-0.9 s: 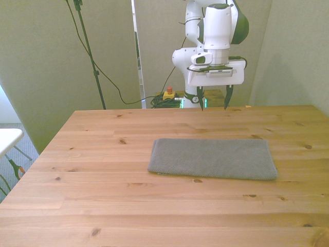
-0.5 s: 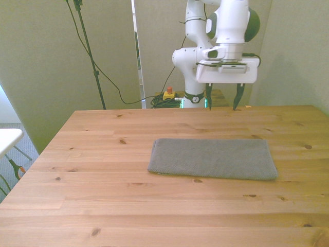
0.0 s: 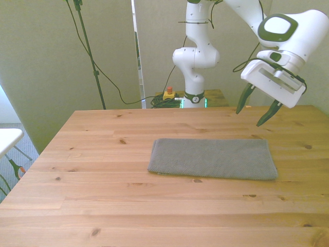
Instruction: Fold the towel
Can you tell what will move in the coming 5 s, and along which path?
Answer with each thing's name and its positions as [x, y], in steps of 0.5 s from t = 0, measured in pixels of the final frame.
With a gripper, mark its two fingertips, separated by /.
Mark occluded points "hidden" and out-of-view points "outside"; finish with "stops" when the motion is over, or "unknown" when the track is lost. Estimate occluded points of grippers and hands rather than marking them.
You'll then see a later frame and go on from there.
gray towel: [212, 158] [212, 158] [212, 158] [212, 158] [212, 158] [210, 157] [208, 156] [208, 154] [204, 152] [193, 153] [183, 154]
gripper: [241, 113]/[259, 125] [269, 135]/[285, 148] [264, 140]/[281, 152] [243, 141]/[262, 153] [243, 141]/[261, 152] [243, 143]/[255, 150] [245, 145]/[249, 147] [246, 139]/[246, 139] [224, 122]/[224, 122] [181, 117]/[181, 117] [172, 128]/[172, 128]

